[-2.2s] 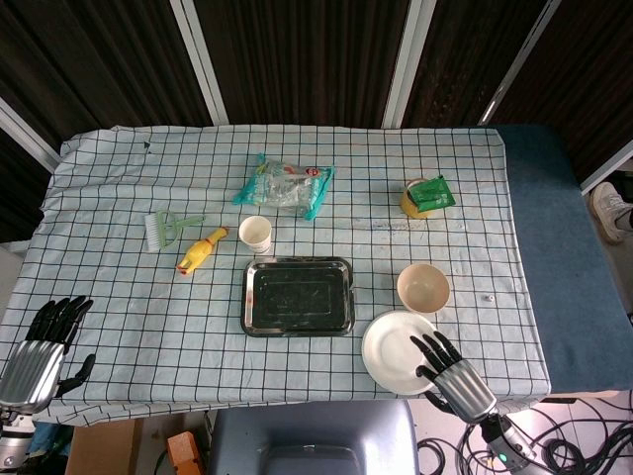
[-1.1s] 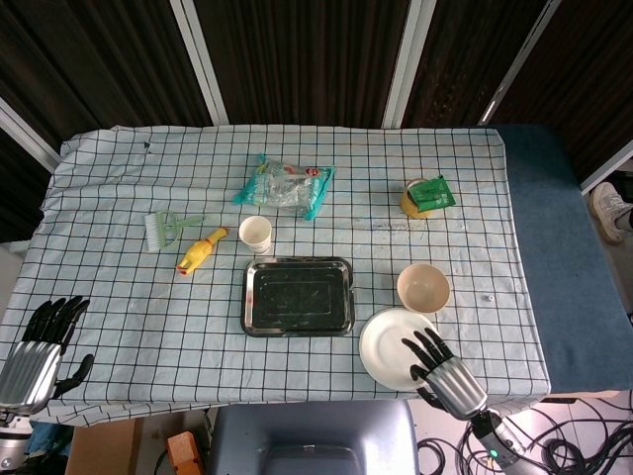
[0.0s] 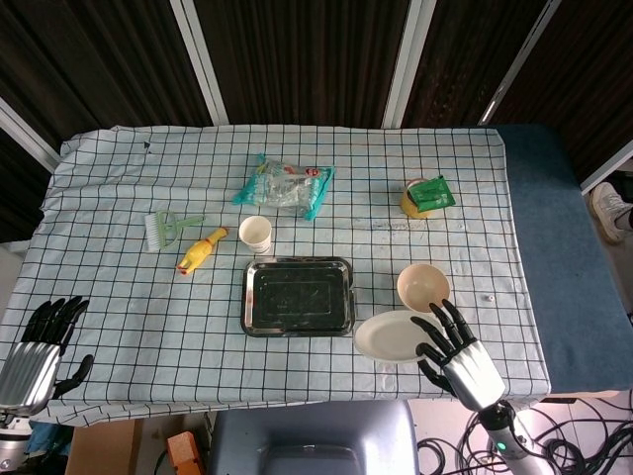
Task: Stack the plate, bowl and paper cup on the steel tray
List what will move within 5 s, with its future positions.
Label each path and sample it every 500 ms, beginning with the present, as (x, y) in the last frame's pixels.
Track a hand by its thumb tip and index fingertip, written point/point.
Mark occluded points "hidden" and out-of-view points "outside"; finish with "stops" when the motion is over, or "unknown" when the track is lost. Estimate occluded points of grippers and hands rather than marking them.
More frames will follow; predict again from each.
white plate: (400, 336) (354, 305) (310, 292) (298, 289) (299, 293) (299, 295) (296, 296) stops
right robot hand: (419, 360)/(418, 355) (373, 331)/(370, 325) (318, 313)/(315, 308) (302, 309)/(298, 304) (306, 315)/(302, 311) (307, 316)/(302, 309) (302, 312)/(291, 294) (300, 312)/(284, 289) (300, 313)/(281, 288) (319, 311)/(298, 279) (378, 318)/(353, 275)

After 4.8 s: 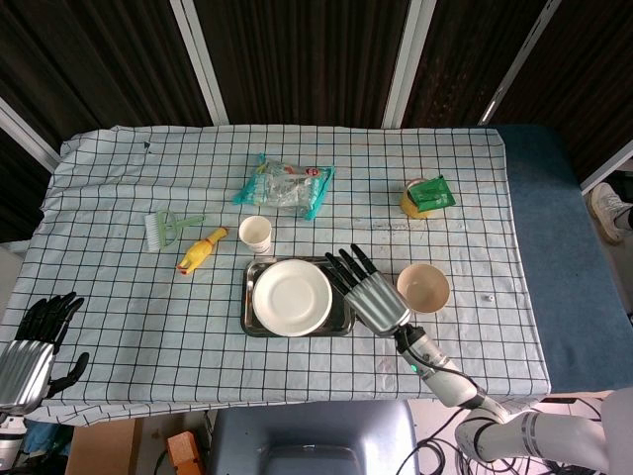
beige bowl: (423, 288) (423, 288) (423, 288) (424, 287) (417, 278) (370, 268) (304, 276) (289, 285) stops
left robot hand: (86, 353)/(83, 299) (85, 352)/(82, 297) (87, 352)/(84, 297) (85, 351)/(82, 297) (86, 352)/(83, 297) (88, 353)/(84, 298) (86, 354)/(82, 300) (85, 355)/(82, 300) (88, 350)/(84, 296) (95, 338)/(89, 285) (166, 292)/(171, 255)
right robot hand: (346, 308)/(321, 267) (426, 334)/(400, 287) (442, 328)/(429, 300) (439, 313)/(435, 301) (426, 303)/(424, 296) (383, 292)/(378, 284) (319, 296)/(311, 287) (300, 304)/(292, 294) (333, 312)/(320, 290) (419, 320)/(401, 278) (512, 348)/(505, 299)

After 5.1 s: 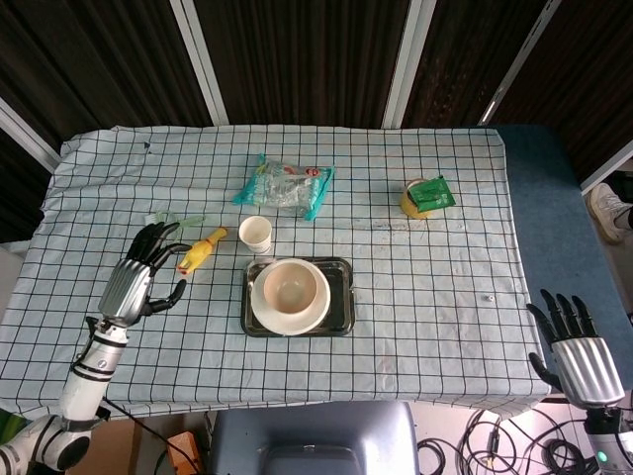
white paper cup: (255, 234) (255, 234) (255, 234) (255, 234) (255, 234) (255, 235) (256, 236) (255, 232) (253, 233) (262, 257) (277, 277)
left robot hand: (184, 281)/(191, 247) (220, 245)/(225, 223) (245, 247)/(250, 228) (245, 248)/(249, 231) (249, 249)/(252, 240) (249, 249)/(253, 244) (248, 249)/(252, 245) (245, 242)/(248, 240) (242, 244)/(245, 243) (250, 271)/(253, 268) (265, 290)/(269, 287)
right robot hand: (531, 354)/(527, 305) (540, 352)/(537, 304) (540, 354)/(538, 307) (543, 357)/(542, 309) (545, 358)/(544, 309) (544, 359)/(543, 310) (542, 360)/(541, 311) (540, 361)/(538, 311) (535, 363)/(531, 314) (528, 366)/(523, 317) (531, 366)/(526, 317)

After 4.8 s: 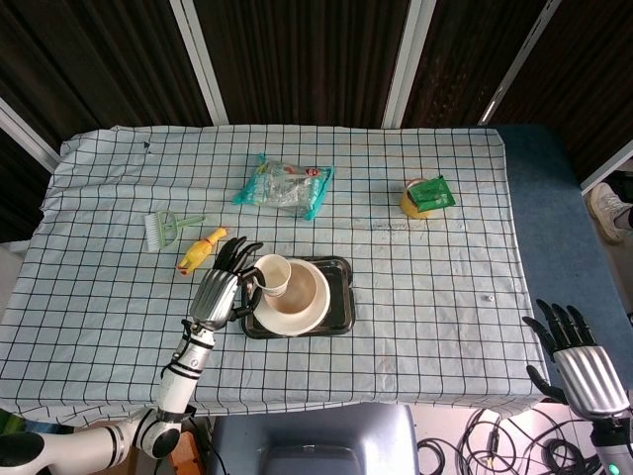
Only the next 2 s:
white paper cup: (272, 275) (285, 280) (290, 285) stops
left robot hand: (259, 288)/(263, 286) (273, 292)/(277, 289) (282, 302)/(288, 286) (233, 307)/(235, 257) (79, 353)/(69, 302)
right robot hand: (528, 366)/(523, 318) (534, 365)/(530, 316) (534, 365)/(530, 316) (537, 366)/(533, 316) (560, 353)/(574, 296)

